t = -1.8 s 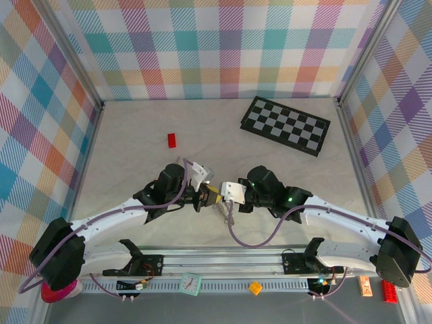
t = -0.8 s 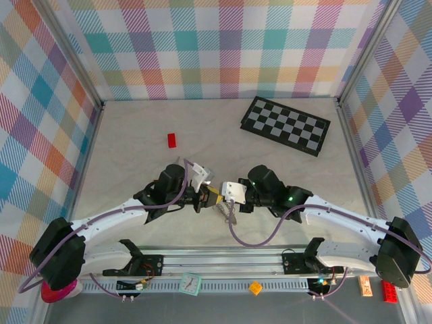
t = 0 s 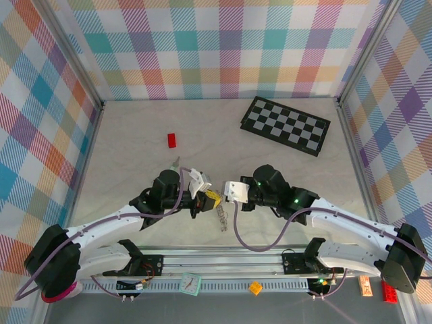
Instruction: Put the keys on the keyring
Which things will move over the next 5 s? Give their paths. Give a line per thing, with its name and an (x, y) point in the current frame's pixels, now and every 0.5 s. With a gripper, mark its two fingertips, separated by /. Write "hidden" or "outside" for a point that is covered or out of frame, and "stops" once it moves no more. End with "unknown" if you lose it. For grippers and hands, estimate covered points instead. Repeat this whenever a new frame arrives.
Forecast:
robot's right gripper: (226, 191)/(226, 191) (228, 200)/(228, 200) (227, 202)/(227, 202) (225, 204)/(225, 203) (224, 204)/(224, 204) (224, 205)/(224, 205) (224, 206)/(224, 205) (225, 216)/(225, 216) (231, 199)/(231, 199) (240, 177)/(240, 177) (230, 192)/(230, 192)

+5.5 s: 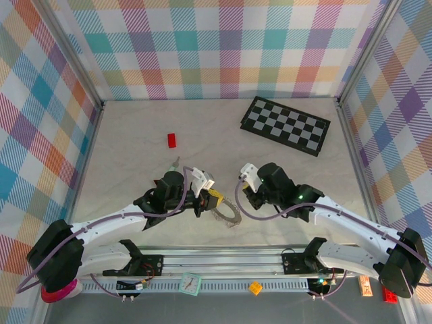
large metal keyring with small rings: (226, 211) (226, 212) (225, 212) (223, 214) (220, 214) (218, 213) (218, 213) (219, 220) (220, 218) (222, 215) (219, 210)
robot's left gripper: (222, 198)/(222, 198) (222, 200)/(222, 200) (223, 200)/(223, 200) (222, 201)/(222, 201) (217, 203)/(217, 203) (217, 203)/(217, 203) (217, 203)/(217, 203) (216, 197)/(216, 201) (204, 181)/(210, 192) (214, 194)/(217, 203) (218, 198)/(219, 204)
robot's right gripper: (245, 188)/(245, 188) (250, 202)/(250, 202) (245, 202)/(253, 200) (232, 188)/(236, 179) (227, 200)/(228, 191) (223, 209)/(224, 203) (218, 212)/(219, 209) (219, 210)/(219, 210) (220, 205)/(220, 205) stops

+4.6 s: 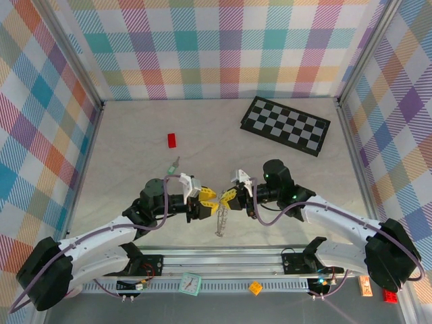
robot's left gripper: (216, 196)/(218, 205) (218, 199)/(219, 204) (218, 203)/(218, 203) (216, 204)/(216, 204) (217, 207)/(217, 207) (216, 202)/(217, 208) (214, 195)/(216, 203) (219, 196)/(220, 200) (220, 198)/(220, 198) (219, 205)/(219, 205) (219, 206)/(219, 206)

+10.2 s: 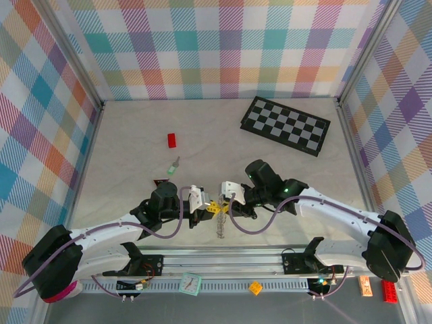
robot's right gripper: (223, 211)/(223, 206) (222, 210)/(222, 210) (223, 212)/(223, 208) (241, 197)/(247, 193) (252, 213)/(261, 213) (248, 209)/(254, 210) (249, 211)/(254, 212) (248, 210)/(251, 210) (248, 208)/(248, 208) (247, 207)/(249, 207) (248, 202)/(248, 202)

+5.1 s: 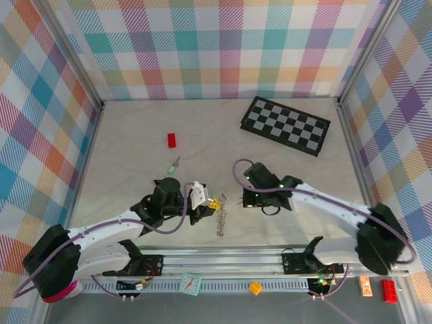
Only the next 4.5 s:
key with black tag: (246, 203) (236, 203) (231, 203) (229, 201) (229, 199) (229, 198) (229, 198) (229, 199) (228, 201) (226, 203)
robot's right gripper: (247, 199)/(247, 199) (235, 199)/(235, 199) (229, 202)/(229, 202) (224, 203)/(224, 203) (224, 202)/(224, 202) (226, 200)/(226, 200) (228, 203)/(232, 195) (224, 208)/(225, 199) (224, 205)/(224, 205) (224, 204)/(224, 204)

